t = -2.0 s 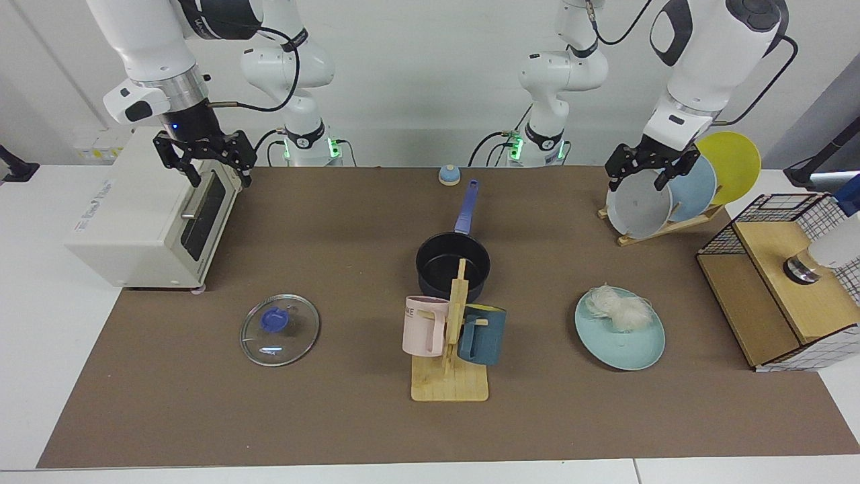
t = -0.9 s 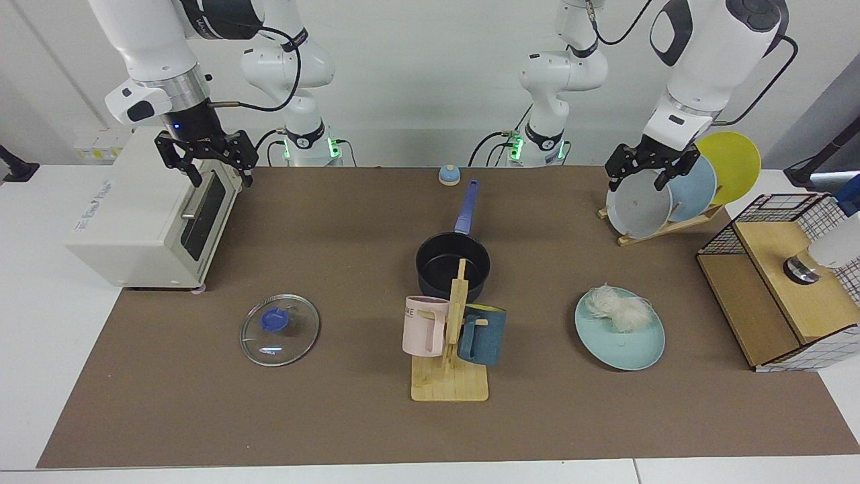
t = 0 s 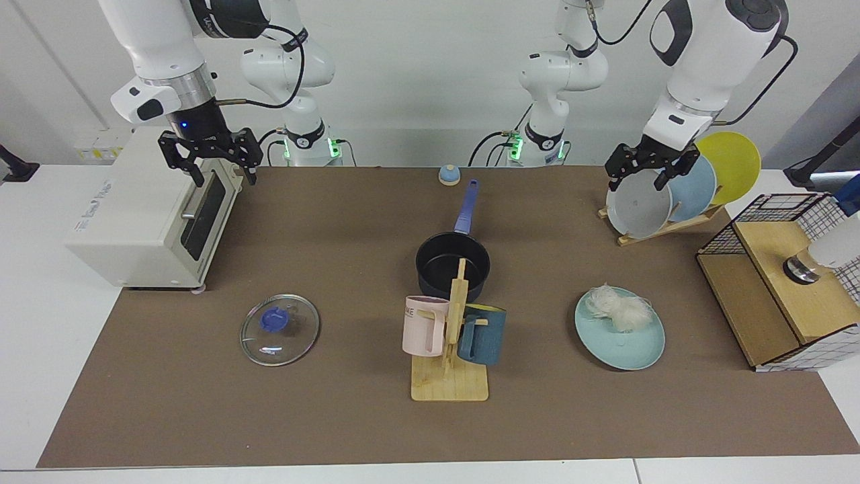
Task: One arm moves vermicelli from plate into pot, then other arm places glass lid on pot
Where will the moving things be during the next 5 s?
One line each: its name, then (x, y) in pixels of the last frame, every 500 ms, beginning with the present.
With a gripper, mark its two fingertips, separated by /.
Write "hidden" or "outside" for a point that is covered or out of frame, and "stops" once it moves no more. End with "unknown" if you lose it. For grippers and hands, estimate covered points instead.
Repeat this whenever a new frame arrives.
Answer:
glass lid with blue knob: (281, 329) (281, 329) (281, 329) (281, 329) (281, 329) (281, 329) (281, 329) (279, 324) (272, 309) (263, 292) (262, 275)
white vermicelli bundle: (618, 308) (618, 308) (618, 308) (618, 308) (618, 308) (618, 308) (613, 307) (566, 282) (492, 250) (456, 245) (448, 252)
robot's left gripper: (614, 188)/(656, 187) (614, 188)/(656, 187) (619, 192)/(661, 189) (644, 273)/(663, 251) (632, 319)/(633, 288) (625, 326)/(625, 297) (620, 318)/(622, 306) (584, 280)/(591, 269) (481, 256)/(492, 248) (450, 251)/(461, 244) (447, 264)/(457, 258)
robot's right gripper: (204, 185)/(253, 183) (204, 202)/(253, 200) (217, 256)/(264, 254) (237, 299)/(281, 296) (256, 320)/(297, 317) (257, 329)/(298, 326) (261, 329)/(297, 327) (271, 330)/(290, 328) (262, 312)/(282, 310) (254, 293)/(276, 291) (252, 275)/(273, 272)

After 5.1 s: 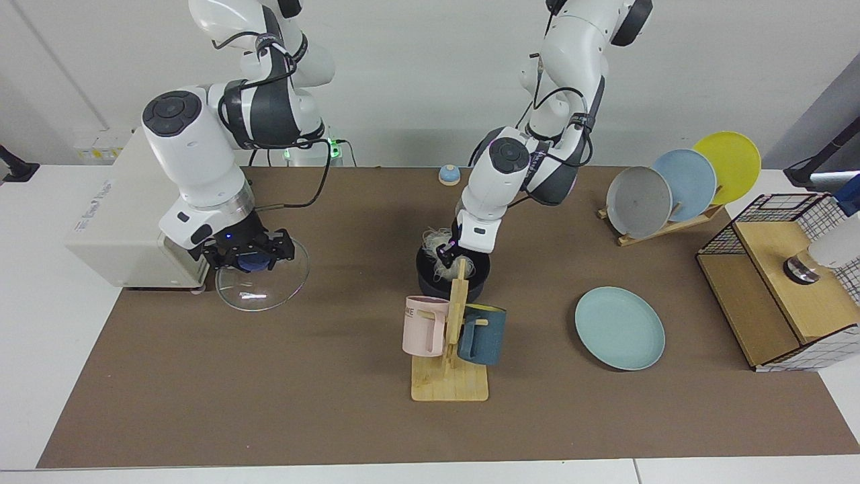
glass lid with blue knob: (262, 273) (276, 270) (307, 261) (397, 235) (437, 233) (449, 253) (453, 258) stops
robot's left gripper: (447, 265)/(458, 259) (456, 270)/(476, 258) (524, 251)/(558, 234) (615, 214)/(653, 203) (639, 195)/(680, 189) (627, 208)/(667, 204) stops
robot's right gripper: (252, 274)/(274, 272) (267, 272)/(288, 268) (316, 258)/(337, 255) (385, 236)/(405, 236) (431, 236)/(450, 238) (442, 255)/(459, 257) (444, 262)/(461, 264) (445, 260)/(462, 263) (445, 262)/(462, 264) (444, 262)/(461, 265) (441, 256)/(478, 261)

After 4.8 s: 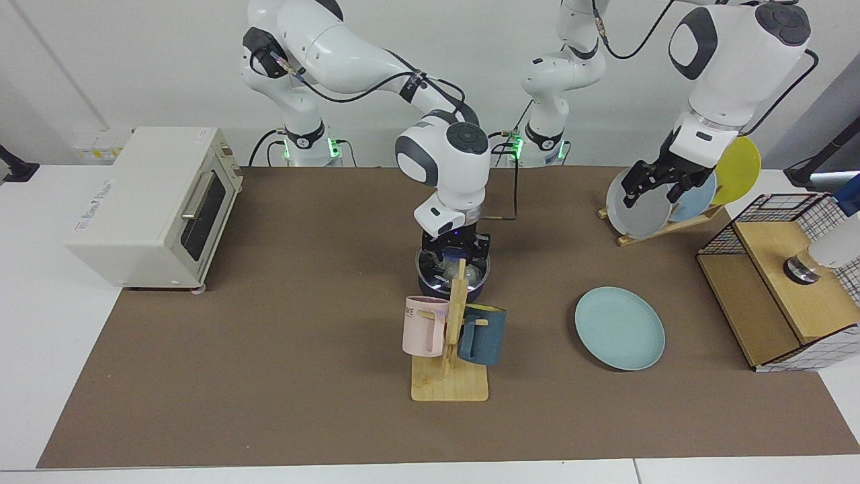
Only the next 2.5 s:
robot's right gripper: (440, 260)/(470, 265) (441, 239)/(481, 243) (398, 224)/(442, 223) (303, 249)/(351, 247) (245, 234)/(296, 231) (199, 208)/(250, 206)

